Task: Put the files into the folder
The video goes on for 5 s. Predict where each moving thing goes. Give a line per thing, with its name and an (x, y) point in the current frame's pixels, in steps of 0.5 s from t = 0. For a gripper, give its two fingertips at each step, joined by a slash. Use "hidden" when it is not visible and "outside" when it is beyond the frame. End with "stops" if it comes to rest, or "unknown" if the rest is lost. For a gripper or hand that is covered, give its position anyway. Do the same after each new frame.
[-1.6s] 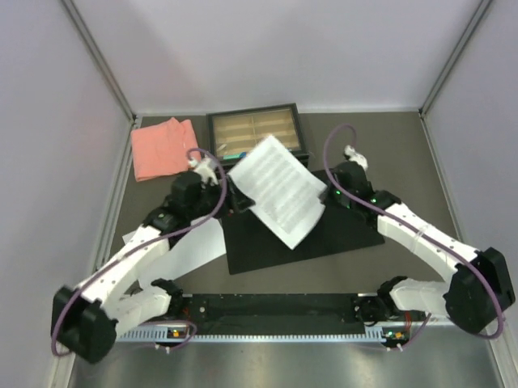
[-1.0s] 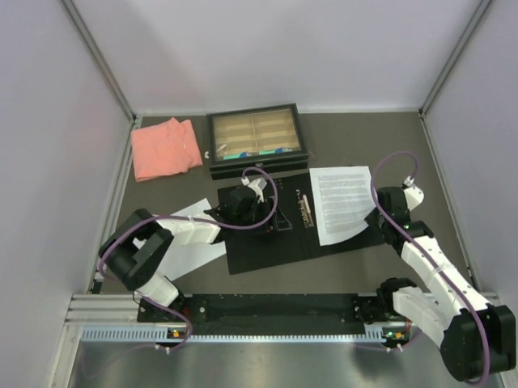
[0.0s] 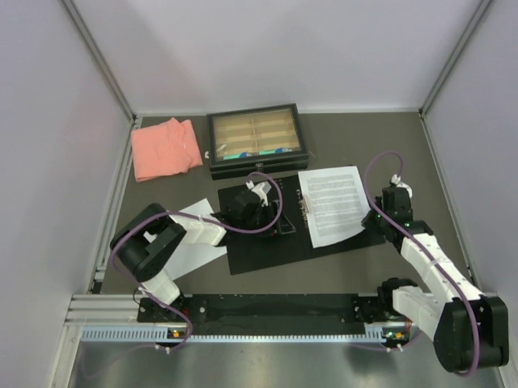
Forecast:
robot's left gripper: (280, 231)/(294, 229) (281, 232)/(295, 229) (282, 231)/(296, 229) (283, 231)/(297, 229) (253, 202)/(273, 200) (184, 238)/(202, 222) (188, 254)/(199, 239) (187, 256)/(198, 243) (187, 259)/(197, 246) stops
robot's right gripper: (364, 220)/(364, 221) (366, 219)/(366, 220) (362, 220)/(363, 220) (354, 218)/(370, 229) (357, 194)/(385, 206) (228, 190)/(250, 181) (188, 201)/(205, 190) (189, 211)/(207, 199) (183, 215)/(200, 206) (189, 228)/(207, 221) (186, 229)/(198, 226)

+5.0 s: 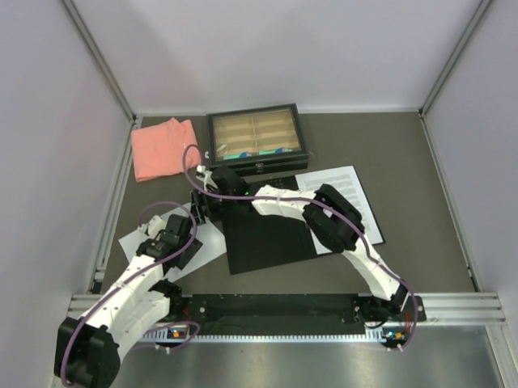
blank white paper sheet: (173, 245) (172, 223) (233, 184) (324, 196) (344, 210) (341, 210) stops
robot's left gripper: (188, 258)/(197, 247) (188, 242)/(201, 230) (211, 206)/(225, 197) (277, 227)/(294, 227) stops
robot's right gripper: (185, 229)/(197, 226) (185, 219)/(186, 219) (247, 160)/(248, 160) (364, 208)/(364, 208) (368, 222)/(368, 223) (363, 224)/(363, 224) (360, 223)/(360, 224) (358, 223)/(359, 223) (356, 224)/(357, 224) (355, 224)/(356, 224) (346, 227)/(364, 247)

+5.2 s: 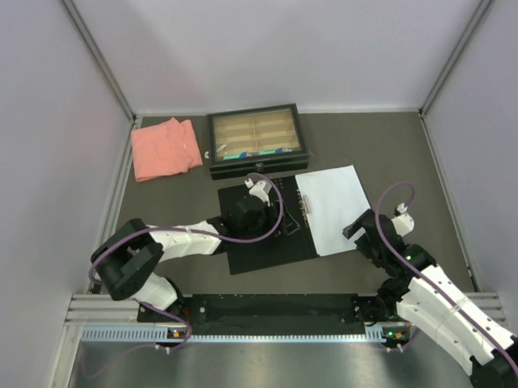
robot's left gripper: (281, 227)/(298, 226) (281, 225)/(297, 224) (282, 223)/(296, 223) (277, 225)/(291, 225) stops
robot's right gripper: (346, 229)/(366, 249) (316, 217)/(338, 220) (292, 187)/(303, 185) (289, 188)/(298, 186) (292, 191)/(298, 189) (295, 189)/(297, 189) (296, 186)/(297, 186) (295, 191)/(297, 191) (296, 201)/(298, 201) (300, 211)/(302, 210) (295, 218)/(311, 216)

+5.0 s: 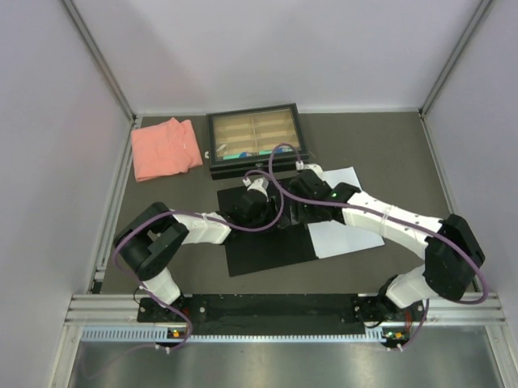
black folder with metal clip: (298, 220) (298, 220) (298, 220) (298, 220) (298, 220) (298, 220) (298, 219) (299, 218) (300, 215) (302, 213) (304, 211)
robot's left gripper: (279, 224)/(289, 222) (280, 225)/(289, 223) (280, 225)/(289, 223) (280, 225)/(289, 223) (280, 225)/(289, 223) (280, 225)/(289, 223) (280, 224)/(291, 222) (291, 211)/(298, 208) (291, 207)/(299, 204) (294, 203)/(298, 201) (295, 202)/(298, 201)
robot's right gripper: (295, 218)/(311, 216) (297, 208)/(305, 212) (299, 207)/(306, 212) (298, 207)/(304, 211) (300, 211)/(305, 215) (301, 211)/(305, 214) (303, 213)/(303, 214) (303, 217)/(303, 218) (304, 215)/(305, 215) (307, 213)/(308, 214) (311, 215)/(312, 216)

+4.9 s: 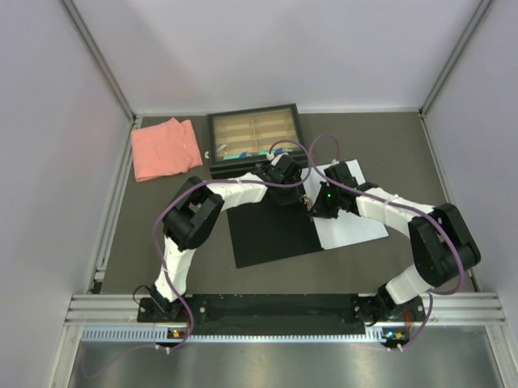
robot's left gripper: (295, 202)/(298, 201) (295, 202)/(298, 201) (295, 202)/(298, 201) (294, 200)/(297, 199) (291, 199)/(294, 198) (294, 202)/(296, 201) (299, 204)/(299, 204) (301, 205)/(301, 205) (303, 205)/(303, 205) (305, 211)/(309, 210) (279, 211)/(295, 208)
robot's right gripper: (311, 214)/(311, 214) (313, 217)/(313, 217) (314, 217)/(314, 217) (313, 218)/(313, 218) (308, 216)/(309, 216) (305, 215)/(305, 215) (306, 215)/(307, 215) (307, 217)/(308, 217) (307, 216)/(309, 217) (307, 211)/(320, 216) (308, 222)/(333, 221)

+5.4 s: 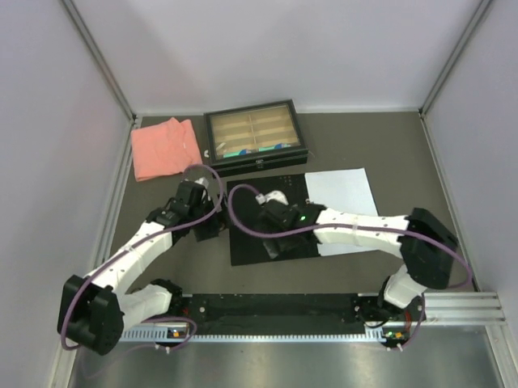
blank white paper sheet: (346, 211) (346, 211) (346, 211) (346, 211) (346, 211) (346, 211) (346, 211) (349, 215) (353, 215) (356, 211) (356, 210)
robot's left gripper: (218, 234)/(240, 224) (218, 254)/(236, 239) (220, 251)/(237, 238) (218, 250)/(236, 238) (218, 251)/(236, 239) (218, 251)/(236, 239) (219, 250)/(237, 238) (219, 251)/(238, 237) (222, 257)/(240, 243) (224, 261)/(242, 246) (228, 239)/(246, 227)
robot's right gripper: (273, 249)/(297, 236) (279, 248)/(303, 234) (304, 210)/(316, 207) (306, 208)/(314, 206) (305, 208)/(312, 207) (306, 209)/(310, 208) (309, 208)/(311, 208) (312, 210)/(313, 209) (316, 208)/(317, 208) stops

